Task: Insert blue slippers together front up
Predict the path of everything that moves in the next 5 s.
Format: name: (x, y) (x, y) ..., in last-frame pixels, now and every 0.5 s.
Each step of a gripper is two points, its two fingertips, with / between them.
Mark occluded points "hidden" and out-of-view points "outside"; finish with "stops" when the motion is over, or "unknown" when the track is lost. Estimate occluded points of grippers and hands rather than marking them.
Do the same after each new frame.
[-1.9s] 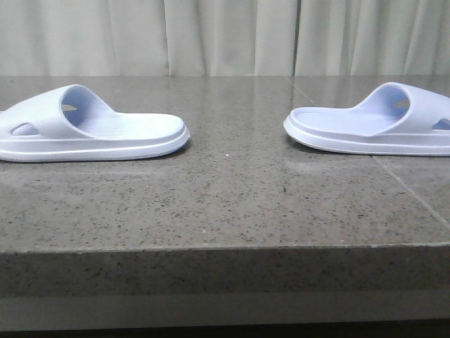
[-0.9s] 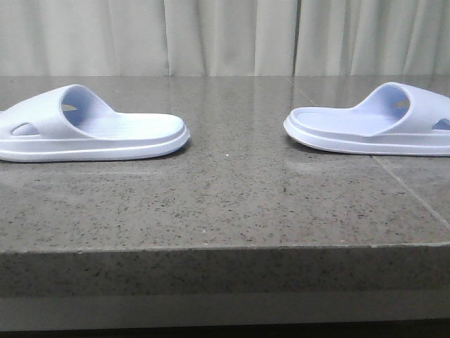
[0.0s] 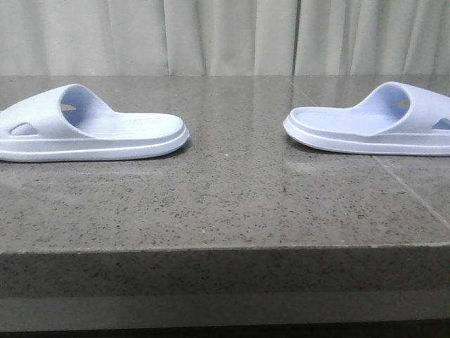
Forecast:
pale blue slipper: (86, 130) (86, 130) (86, 130) (86, 130) (86, 130) (86, 130) (86, 130) (86, 130) (88, 130) (97, 130) (100, 123)
left gripper: outside outside outside outside outside outside outside (4, 105)/(0, 141) (9, 109)/(1, 141) (17, 115)/(4, 138) (15, 116)/(4, 135)

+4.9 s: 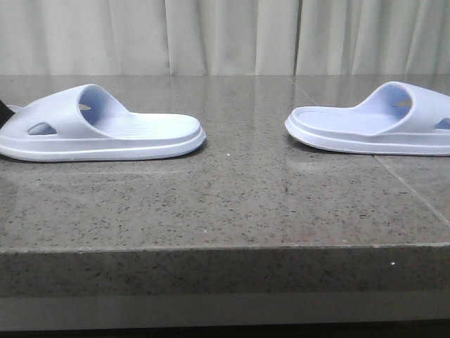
pale blue slipper: (99, 130) (101, 99) (113, 101) (127, 119) (126, 120) (124, 118) (123, 117) (123, 117) (123, 117) (124, 109) (137, 112)
pale blue slipper: (381, 125) (381, 125) (381, 125) (381, 125) (381, 125) (381, 125) (380, 125) (379, 125) (378, 125) (382, 102) (375, 74)
left gripper: (15, 116)/(4, 135) outside outside (15, 34)/(0, 62) (15, 35)/(0, 63) (15, 34)/(0, 63) (15, 34)/(0, 62) (14, 34)/(0, 62) (14, 34)/(0, 62) (22, 38)/(7, 61) (46, 72)/(30, 88)

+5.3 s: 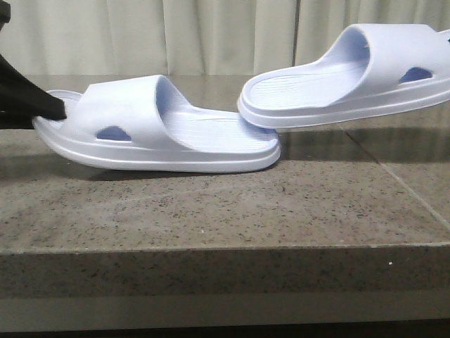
pale blue slipper: (153, 132) (148, 134) (144, 137) (145, 138) (156, 137) (167, 136) (174, 135) (174, 143) stops
pale blue slipper: (355, 80) (299, 91) (244, 102) (215, 108) (229, 107) (243, 106) (251, 106) (247, 108) stops
left gripper: (65, 111)/(48, 125) (60, 114)/(44, 128) (55, 117)/(39, 131) (56, 118)/(41, 132) (67, 117)/(51, 131) (78, 116)/(62, 130) (85, 115)/(68, 130) (67, 89)/(27, 116) outside outside outside
right gripper: outside outside outside (296, 82)/(320, 93) (341, 59)/(369, 78) (385, 36)/(418, 63) (413, 23)/(449, 54) (440, 14)/(449, 48) outside outside outside

